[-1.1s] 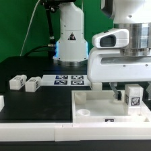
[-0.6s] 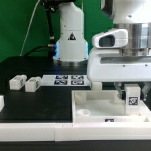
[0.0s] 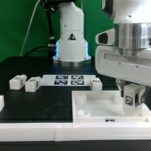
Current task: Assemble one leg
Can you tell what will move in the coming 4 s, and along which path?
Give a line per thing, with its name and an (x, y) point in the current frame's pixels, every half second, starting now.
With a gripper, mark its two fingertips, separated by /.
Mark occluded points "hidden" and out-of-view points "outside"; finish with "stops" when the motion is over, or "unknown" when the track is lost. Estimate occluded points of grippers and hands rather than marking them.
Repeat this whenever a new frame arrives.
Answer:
white table leg: (132, 101) (134, 102) (135, 102) (135, 102) (135, 102) (134, 102) (131, 102) (119, 102) (116, 101)
white square tabletop: (108, 109) (108, 110) (108, 110) (108, 110) (108, 110) (108, 110) (105, 109) (97, 106) (94, 106)
gripper: (127, 98)/(138, 102) (131, 99)/(136, 103) (128, 97)/(140, 106) (121, 98)/(148, 104) (119, 99)/(150, 100) (124, 100)/(143, 100) (126, 100)/(140, 100) (113, 98)/(125, 102) (105, 97)/(122, 103)

